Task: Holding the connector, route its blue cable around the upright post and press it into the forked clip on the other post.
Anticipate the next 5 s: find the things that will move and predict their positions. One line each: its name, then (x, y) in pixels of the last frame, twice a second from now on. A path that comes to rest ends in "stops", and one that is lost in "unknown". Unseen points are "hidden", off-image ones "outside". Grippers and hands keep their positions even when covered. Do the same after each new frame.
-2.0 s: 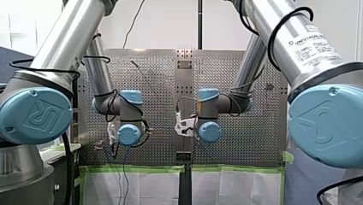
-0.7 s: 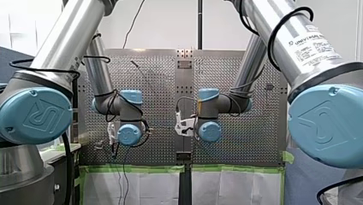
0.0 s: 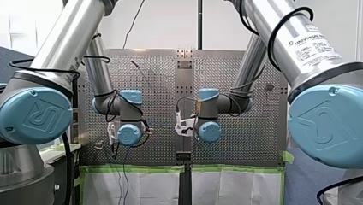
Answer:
blue cable with connector: (142, 138) (142, 138) (142, 138) (142, 138) (142, 140) (141, 142) (140, 143) (139, 146) (139, 138) (138, 128) (136, 118)
robot's left gripper: (143, 125) (143, 125) (143, 125) (143, 125) (143, 128) (143, 129) (143, 129) (142, 130) (141, 123) (143, 107) (140, 92)
robot's right gripper: (195, 121) (195, 121) (195, 121) (195, 121) (195, 121) (195, 121) (187, 128) (186, 141) (185, 130) (184, 107) (183, 82)

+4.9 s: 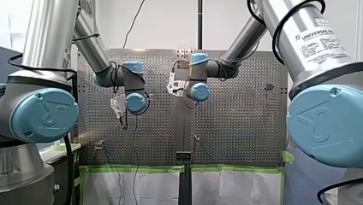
blue cable with connector: (137, 120) (132, 110) (125, 105) (122, 105) (119, 105) (118, 106) (119, 109) (120, 111) (127, 112) (134, 113) (138, 115)
robot's left gripper: (140, 96) (137, 76) (124, 60) (121, 46) (118, 52) (112, 54) (114, 59) (124, 67) (126, 77) stops
robot's right gripper: (183, 87) (179, 59) (177, 49) (175, 38) (173, 44) (172, 53) (175, 58) (176, 63) (177, 78) (178, 94) (186, 112)

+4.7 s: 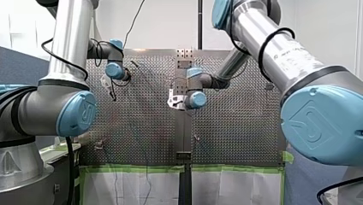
blue cable with connector: (136, 113) (139, 117) (142, 120) (146, 122) (149, 121) (150, 120) (151, 119) (153, 117) (154, 116) (156, 114) (158, 115)
robot's left gripper: (126, 76) (126, 77) (126, 77) (126, 77) (125, 77) (125, 77) (125, 78) (125, 78) (125, 79) (124, 81) (121, 83)
robot's right gripper: (181, 105) (186, 119) (187, 143) (200, 159) (215, 173) (217, 181) (218, 172) (223, 161) (225, 150) (228, 149) (233, 150)

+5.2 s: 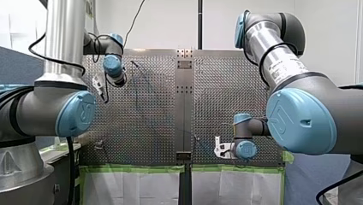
robot's left gripper: (119, 82) (110, 82) (111, 61) (114, 39) (122, 32) (121, 43) (121, 44) (119, 43) (115, 43) (118, 41) (122, 48)

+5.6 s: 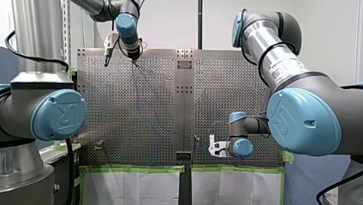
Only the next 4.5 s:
blue cable with connector: (158, 117) (158, 117) (158, 117) (158, 117) (158, 117) (158, 117) (157, 118) (157, 122) (157, 130) (158, 137)
robot's left gripper: (136, 56) (148, 56) (153, 58) (147, 61) (142, 68) (140, 67) (140, 69) (143, 74) (146, 89) (149, 101)

